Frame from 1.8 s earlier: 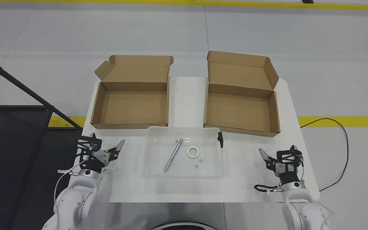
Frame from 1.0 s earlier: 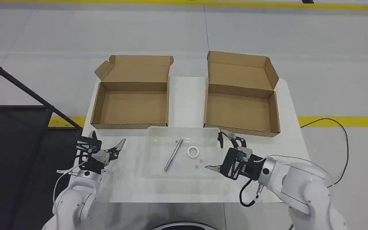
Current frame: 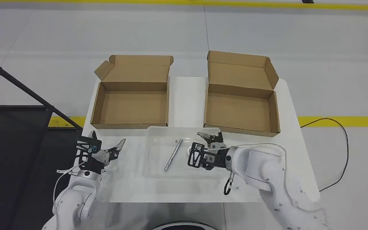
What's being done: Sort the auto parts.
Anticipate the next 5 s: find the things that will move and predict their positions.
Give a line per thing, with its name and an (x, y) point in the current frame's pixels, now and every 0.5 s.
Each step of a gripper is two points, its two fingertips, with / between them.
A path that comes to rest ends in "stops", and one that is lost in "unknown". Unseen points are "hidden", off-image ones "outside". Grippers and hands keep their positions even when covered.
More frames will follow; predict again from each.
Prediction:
small metal nut: hidden hidden hidden hidden hidden hidden (200, 131) (214, 107) (225, 87) hidden hidden
robot's right gripper: (192, 166)/(201, 130) (194, 164)/(196, 147) (199, 165)/(200, 151) (201, 165)/(202, 153) (200, 162)/(200, 156) (197, 154)/(197, 153) (201, 129)/(201, 129) (210, 115)/(210, 115) (227, 87)/(228, 87) (229, 101)/(229, 101) (234, 111)/(234, 111)

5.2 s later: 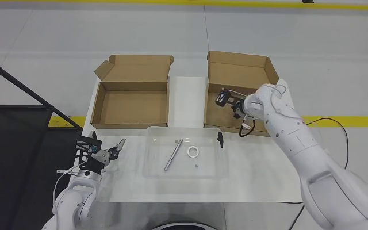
small metal nut: (197, 166) (197, 166) (197, 166) (197, 166) (197, 166) (197, 166) hidden hidden hidden (204, 107) (222, 94)
robot's right gripper: (232, 113)/(235, 109) (220, 106)/(228, 90) (206, 135)/(217, 97) (204, 144)/(217, 103) (194, 166)/(199, 127) (199, 164)/(200, 153) (195, 166)/(197, 156) (195, 170)/(197, 158) (196, 165)/(196, 164) (190, 125)/(190, 125) (226, 88)/(226, 88)

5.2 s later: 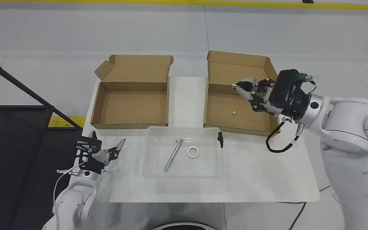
small metal nut: (233, 85) hidden hidden hidden (239, 123) hidden hidden (239, 123) (239, 123) (239, 123) hidden
white ring: (193, 152) (193, 152) (193, 152) (193, 152) (193, 152) (193, 152) hidden hidden (193, 152) (192, 151) (185, 145)
robot's right gripper: (234, 85)/(234, 85) (240, 106)/(240, 106) (241, 120)/(241, 120) (237, 124)/(242, 118) (230, 113)/(239, 102) (205, 129)/(221, 92) (186, 156)/(194, 112) (185, 160)/(190, 128) (188, 156)/(191, 140) (189, 153)/(192, 140) (190, 151)/(192, 143)

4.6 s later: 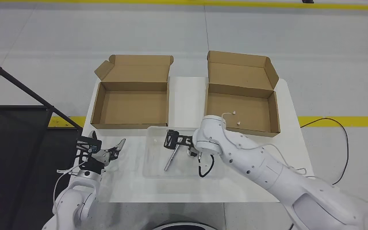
white ring: (192, 151) (183, 143) (173, 134) (163, 123) (153, 109) (141, 111) (142, 111) hidden hidden hidden hidden
robot's left gripper: (90, 132)/(127, 140) (90, 132)/(127, 140) (90, 132)/(127, 140) (90, 132)/(127, 140) (90, 132)/(127, 140) (86, 129)/(124, 136) (81, 135)/(120, 141) (86, 135)/(123, 142) (88, 135)/(125, 142) (85, 130)/(123, 138) (98, 117)/(134, 136)
robot's right gripper: (189, 152)/(192, 140) (191, 148)/(192, 145) (176, 135)/(176, 135) (159, 107)/(159, 106) (152, 101)/(153, 101) (142, 104)/(142, 104) (142, 104)/(142, 103) (155, 110)/(156, 110) (152, 112)/(159, 101) (136, 95)/(149, 77) (134, 78)/(149, 55)

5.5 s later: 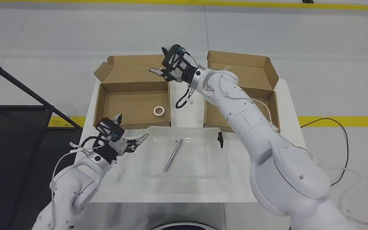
robot's left gripper: (118, 113)/(150, 137) (124, 114)/(154, 140) (125, 116)/(156, 141) (133, 120)/(162, 146) (145, 122)/(171, 149) (150, 125)/(174, 153) (158, 125)/(184, 151) (163, 132)/(189, 156) (162, 131)/(189, 154) (164, 142)/(193, 161) (169, 147)/(184, 155)
robot's right gripper: (149, 72)/(164, 47) (151, 74)/(167, 46) (150, 78)/(169, 44) (164, 73)/(179, 30) (180, 94)/(193, 47) (198, 123)/(216, 70) stops

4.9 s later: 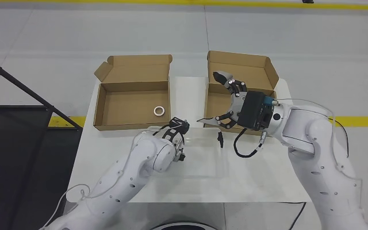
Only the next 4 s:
silver metal rod: hidden hidden hidden hidden (161, 125) (147, 114) (133, 102) (136, 105) (137, 106)
robot's left gripper: (170, 147)/(186, 156) (167, 150)/(181, 157) (171, 154)/(176, 156) (173, 143)/(174, 143) (159, 124)/(160, 124) (141, 106)/(142, 106) (134, 103)/(134, 102) (135, 106)/(141, 103) (118, 103)/(143, 92)

